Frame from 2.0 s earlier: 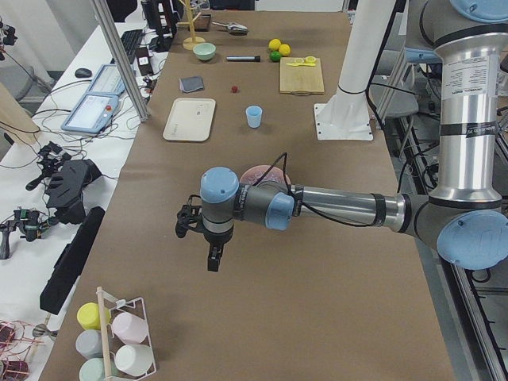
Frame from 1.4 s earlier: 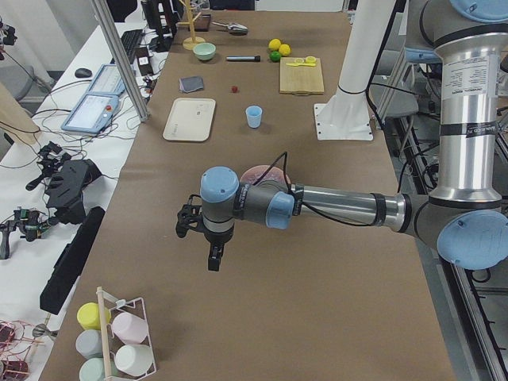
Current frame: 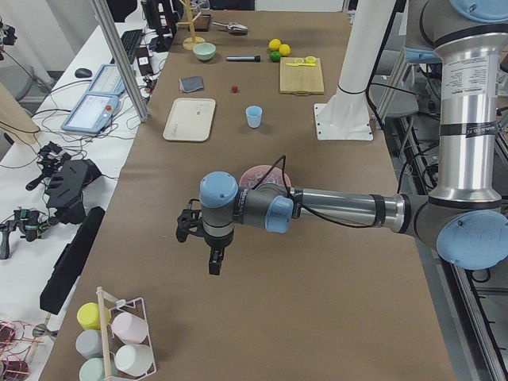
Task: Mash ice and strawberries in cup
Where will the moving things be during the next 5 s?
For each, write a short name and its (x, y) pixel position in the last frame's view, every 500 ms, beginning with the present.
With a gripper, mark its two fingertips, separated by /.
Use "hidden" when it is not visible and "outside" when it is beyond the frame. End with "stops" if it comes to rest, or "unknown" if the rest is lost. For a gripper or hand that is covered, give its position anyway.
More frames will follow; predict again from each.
robot's left gripper: (216, 271)/(222, 244) (216, 273)/(222, 246) (216, 272)/(221, 245) (215, 270)/(221, 244) (198, 253)/(208, 228) (200, 227)/(209, 204) (215, 205)/(223, 184) (241, 185)/(245, 164) (256, 176)/(260, 156) (261, 174)/(264, 160) (262, 179)/(265, 166)

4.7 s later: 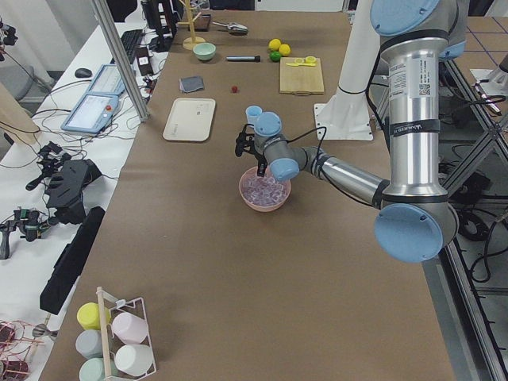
clear ice cube: (267, 187) (267, 187) (267, 187) (267, 187) (267, 187) (267, 187) (267, 187) (266, 187) (263, 187) (255, 173) (243, 146)
robot's left gripper: (261, 175)/(264, 161) (262, 181)/(265, 168) (266, 184)/(268, 171) (267, 185)/(269, 173) (267, 185)/(269, 173) (268, 185)/(270, 173) (269, 185)/(272, 174) (270, 185)/(272, 177) (268, 183)/(270, 177) (255, 180)/(256, 174) (241, 139)/(242, 132)

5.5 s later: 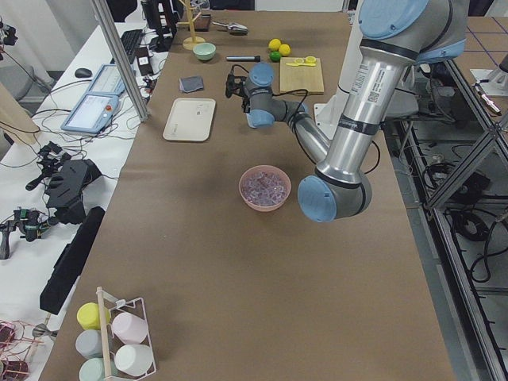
robot's left gripper: (244, 106)/(245, 100) (248, 102)/(249, 96) (251, 108)/(252, 102) (249, 112)/(251, 97) (241, 135)/(246, 119) (252, 168)/(256, 151) (264, 189)/(268, 171) (271, 190)/(275, 177) (277, 193)/(280, 181) stops

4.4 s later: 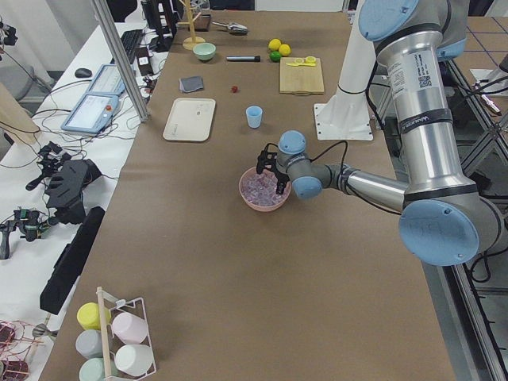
clear ice cube: (276, 193) (276, 193) (276, 193) (276, 193) (276, 192) (269, 180) (262, 167) (256, 149) (251, 126) (246, 102) hidden
robot's left gripper: (279, 193)/(282, 183) (280, 194)/(283, 183) (279, 193)/(282, 183) (279, 192)/(281, 184) (279, 192)/(280, 186) (276, 188)/(277, 183) (265, 169)/(267, 164) (251, 131)/(252, 125) (252, 99)/(252, 93) (249, 105)/(250, 100) (253, 111)/(253, 106)

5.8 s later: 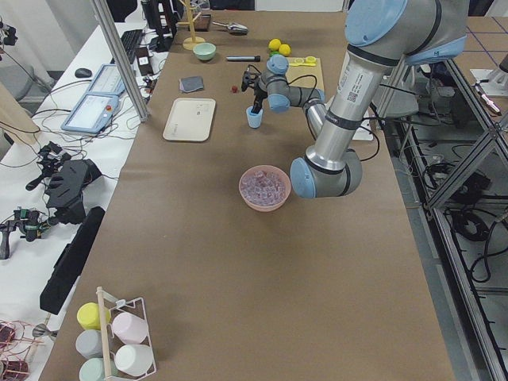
robot's left gripper: (250, 113)/(253, 98) (236, 133)/(240, 118) (243, 170)/(246, 154) (247, 189)/(249, 172) (252, 195)/(254, 178) (252, 196)/(255, 179) (250, 196)/(253, 180) (251, 197)/(253, 181) (250, 198)/(254, 182) (251, 195)/(253, 186) (251, 192)/(252, 187)

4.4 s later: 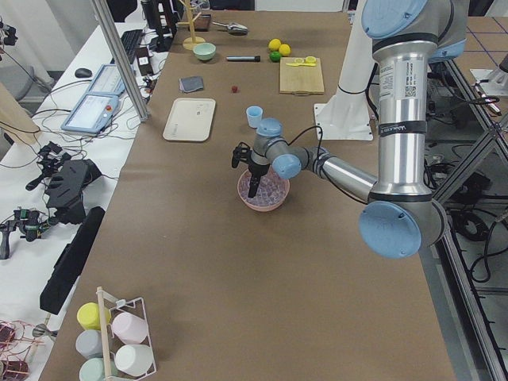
clear ice cube: (248, 193) (248, 189) (248, 185) (245, 162) (242, 139) (244, 126) (247, 117) (250, 108) hidden hidden hidden
robot's left gripper: (251, 196)/(253, 185) (251, 193)/(253, 187) (252, 191)/(253, 187) (255, 186)/(256, 181) (247, 150)/(248, 145) (248, 118)/(248, 114) (255, 111)/(256, 107) (255, 110)/(255, 107) (254, 111)/(255, 107) (254, 113)/(256, 99) (247, 117)/(251, 103)

